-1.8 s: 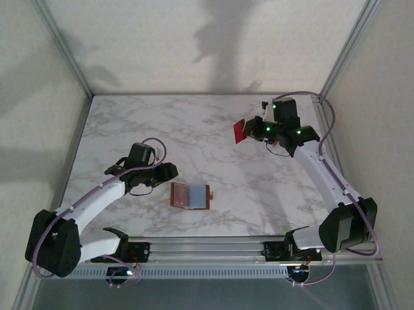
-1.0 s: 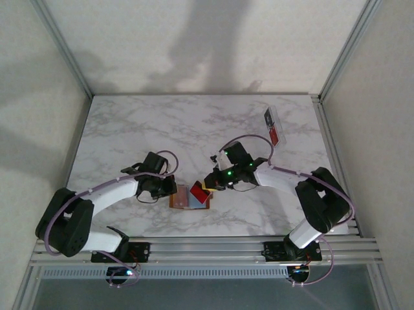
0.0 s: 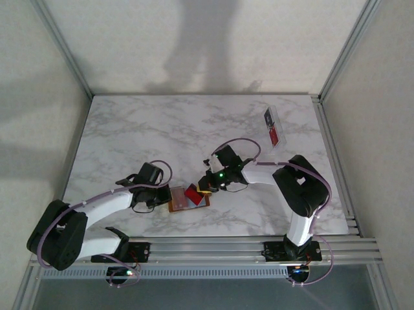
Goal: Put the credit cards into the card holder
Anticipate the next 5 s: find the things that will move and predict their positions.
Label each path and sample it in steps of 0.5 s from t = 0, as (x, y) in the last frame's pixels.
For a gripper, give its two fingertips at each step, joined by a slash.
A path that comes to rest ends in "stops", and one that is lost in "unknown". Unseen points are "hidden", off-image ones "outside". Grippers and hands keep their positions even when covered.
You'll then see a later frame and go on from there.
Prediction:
red card with black stripe: (194, 194) (191, 194) (189, 193) (187, 193) (188, 193) (188, 194) (188, 196) (187, 199) (185, 201) stops
brown leather card holder: (189, 198) (190, 197) (191, 197) (192, 197) (192, 197) (192, 197) (192, 198) (192, 200) (191, 204) (189, 206) (189, 207)
robot's right gripper: (198, 191)/(198, 191) (196, 194)/(196, 194) (194, 192)/(195, 192) (193, 190)/(193, 190) (193, 188)/(193, 188) (194, 191)/(194, 191) (192, 195)/(194, 195) (191, 198)/(194, 198) (191, 203)/(191, 203) (190, 203)/(190, 203) (195, 204)/(195, 204)

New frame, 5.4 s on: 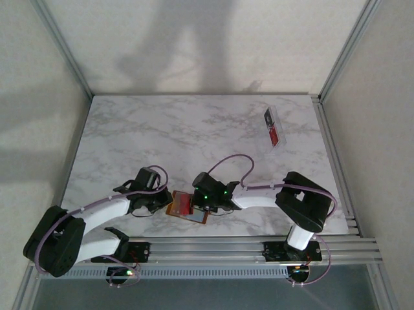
robot's right gripper: (194, 205)/(194, 205) (194, 207)/(194, 207) (193, 207)/(198, 209) (192, 214)/(195, 214) (189, 215)/(191, 215) (185, 215)/(192, 215) (186, 217)/(192, 216) (184, 218)/(187, 218) (182, 218)/(189, 217) (182, 201)/(190, 200) (183, 202)/(191, 201)

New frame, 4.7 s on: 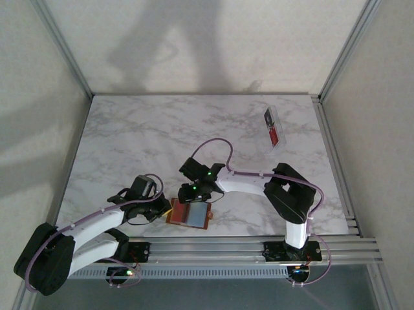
red card with black stripe: (180, 211) (180, 211) (180, 211) (180, 211) (180, 211) (180, 211) (179, 212) (178, 212) (177, 212) (185, 208) (195, 202)
brown leather card holder: (188, 213) (188, 213) (188, 213) (188, 213) (188, 213) (188, 213) (188, 214) (187, 214) (186, 214) (195, 208) (205, 201)
robot's left gripper: (170, 208)/(170, 208) (170, 208)/(170, 208) (170, 208)/(170, 208) (170, 208)/(170, 208) (170, 208)/(170, 208) (170, 209)/(170, 209) (170, 209)/(170, 209) (168, 209)/(168, 209) (165, 196)/(169, 193) (166, 183)/(171, 180) (172, 168)/(176, 166)
robot's right gripper: (183, 201)/(191, 200) (183, 203)/(191, 202) (178, 206)/(189, 207) (183, 208)/(192, 210) (180, 208)/(189, 210) (180, 210)/(189, 211) (179, 211)/(187, 212) (176, 211)/(186, 212) (198, 208)/(211, 208) (214, 209)/(214, 209) (225, 190)/(225, 190)

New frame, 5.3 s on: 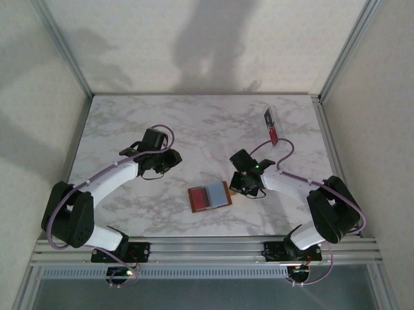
red VIP card: (274, 136) (274, 136) (274, 136) (274, 136) (277, 136) (281, 135) (281, 134) (280, 131) (279, 127) (278, 123) (257, 129)
robot's left gripper: (175, 163)/(179, 160) (174, 158)/(180, 154) (167, 150)/(179, 144) (157, 159)/(172, 151) (158, 160)/(173, 153) (158, 164)/(174, 156) (158, 164)/(174, 156) (159, 165)/(175, 157) (162, 165)/(176, 157) (177, 156)/(188, 150) (206, 145)/(212, 141)
robot's right gripper: (238, 190)/(238, 190) (243, 173)/(250, 177) (276, 126)/(290, 132) (273, 135)/(291, 134) (278, 135)/(292, 131) (286, 131)/(286, 131) (284, 134)/(284, 134) (281, 136)/(283, 136) (280, 137)/(280, 137) (285, 122)/(285, 122) (256, 138)/(256, 138)

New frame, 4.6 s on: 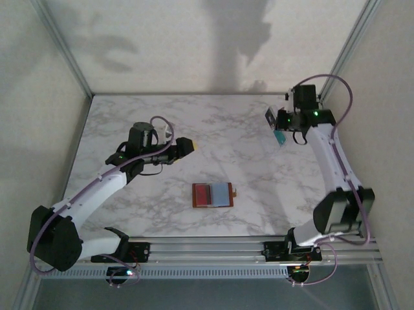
red VIP card: (278, 122) (249, 131) (225, 139) (219, 141) (210, 165) (205, 189) (205, 194) (206, 195) (207, 194) stops
robot's left gripper: (186, 153)/(196, 147) (208, 144)/(213, 140) (213, 138)/(214, 135) (213, 139)/(213, 139) (208, 158)/(208, 158) (201, 189)/(201, 189) (203, 191)/(203, 191) stops
robot's right gripper: (282, 122)/(282, 122) (248, 141)/(248, 141) (230, 143)/(230, 143) (223, 145)/(223, 145) (225, 160)/(232, 164) (228, 189)/(239, 189) (232, 193)/(237, 193) (232, 193)/(236, 193) stops

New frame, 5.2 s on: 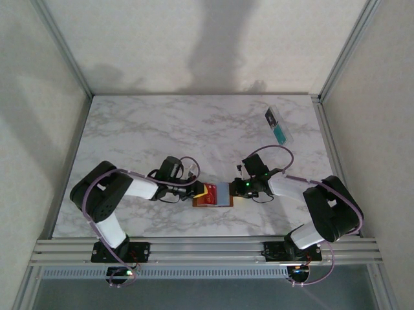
red VIP card: (210, 194) (213, 194) (210, 193) (208, 193) (208, 193) (217, 196) (221, 198) (223, 198) stops
robot's left gripper: (206, 192)/(206, 192) (209, 192)/(209, 192) (192, 186)/(201, 182) (182, 188)/(190, 185) (183, 188)/(191, 185) (186, 190)/(194, 188) (192, 197)/(200, 195) (195, 194)/(201, 192) stops
robot's right gripper: (230, 193)/(234, 194) (227, 193)/(234, 194) (222, 194)/(238, 193) (206, 188)/(228, 187) (208, 193)/(230, 190) (213, 196)/(236, 193) (218, 197)/(235, 194) (217, 196)/(235, 193) (219, 197)/(234, 195) (216, 197)/(235, 194) (225, 199)/(244, 197)

